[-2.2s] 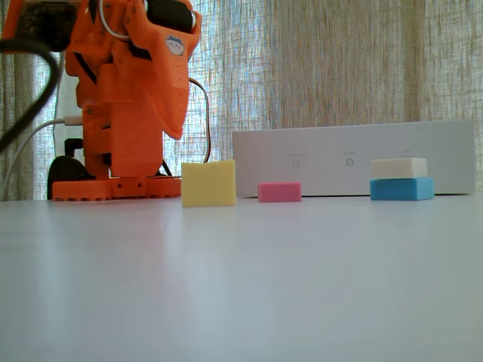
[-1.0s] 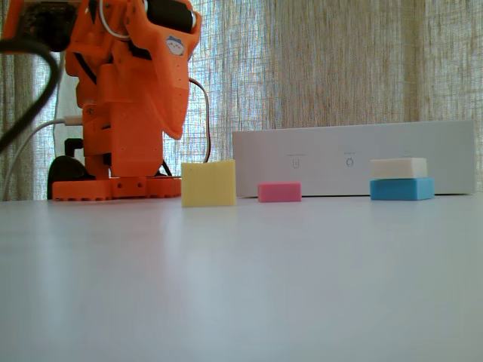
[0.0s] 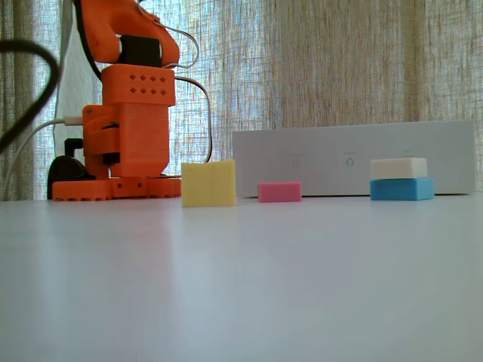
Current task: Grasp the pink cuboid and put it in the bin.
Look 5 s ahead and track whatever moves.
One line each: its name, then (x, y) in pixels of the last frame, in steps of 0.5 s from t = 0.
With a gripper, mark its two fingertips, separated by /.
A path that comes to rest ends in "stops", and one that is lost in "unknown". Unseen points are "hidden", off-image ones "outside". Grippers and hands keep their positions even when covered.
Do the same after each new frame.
pink cuboid: (279, 192) (279, 192) (279, 192) (279, 192) (274, 192) (251, 192) hidden (373, 71) hidden hidden hidden
orange gripper: outside outside (235, 126)/(327, 117) (226, 169)/(315, 172) (222, 190)/(303, 193) (228, 195)/(275, 198) outside (358, 84)/(389, 66) (355, 99)/(410, 42) outside outside

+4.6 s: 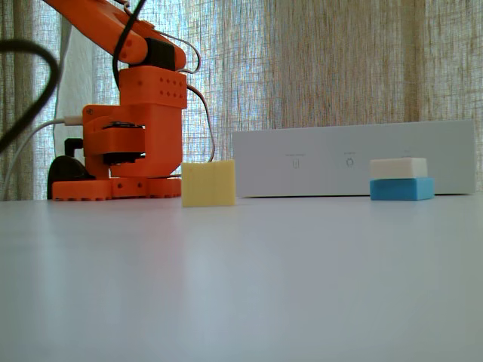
orange gripper: outside outside (192, 115)/(204, 93) (187, 128)/(195, 115) (182, 141)/(186, 137) (181, 143)/(184, 141) stops

